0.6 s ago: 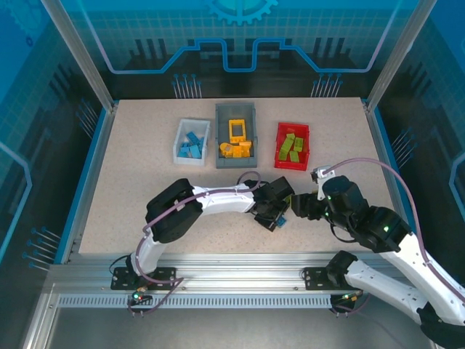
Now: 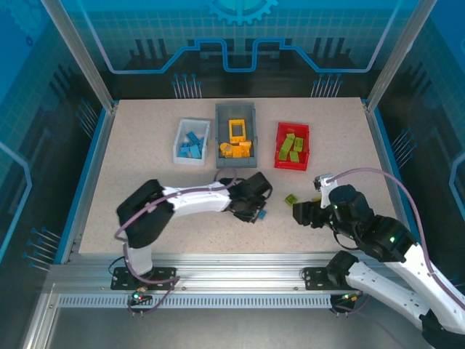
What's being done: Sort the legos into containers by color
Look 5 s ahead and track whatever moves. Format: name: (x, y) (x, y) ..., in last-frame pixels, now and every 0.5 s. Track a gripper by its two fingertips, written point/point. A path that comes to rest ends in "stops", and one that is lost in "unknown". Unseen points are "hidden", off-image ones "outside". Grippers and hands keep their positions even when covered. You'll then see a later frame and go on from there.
small blue lego brick: (262, 214) hidden hidden hidden (190, 136) (190, 136) (190, 136) (190, 136) (190, 136) (190, 136) hidden
green lego brick: (291, 200) hidden hidden hidden (291, 200) (291, 200) (290, 200) (290, 200) hidden (290, 156) (289, 156)
robot's left gripper: (256, 216)/(260, 209) (188, 165)/(192, 159) (187, 135)/(193, 132) (187, 138)/(198, 132) (188, 131)/(203, 123) (235, 192)/(249, 196) (240, 195)/(253, 200) (239, 194)/(253, 199) (245, 166)/(261, 169) (251, 164)/(267, 168) (219, 157)/(241, 156)
robot's right gripper: (295, 204)/(312, 200) (249, 216)/(263, 205) (234, 185)/(250, 178) (241, 186)/(257, 180) (276, 185)/(295, 189) (285, 197)/(302, 206) (287, 195)/(296, 200) (290, 192)/(296, 196) (296, 141)/(303, 143) (290, 148)/(301, 149) (294, 133)/(320, 138)

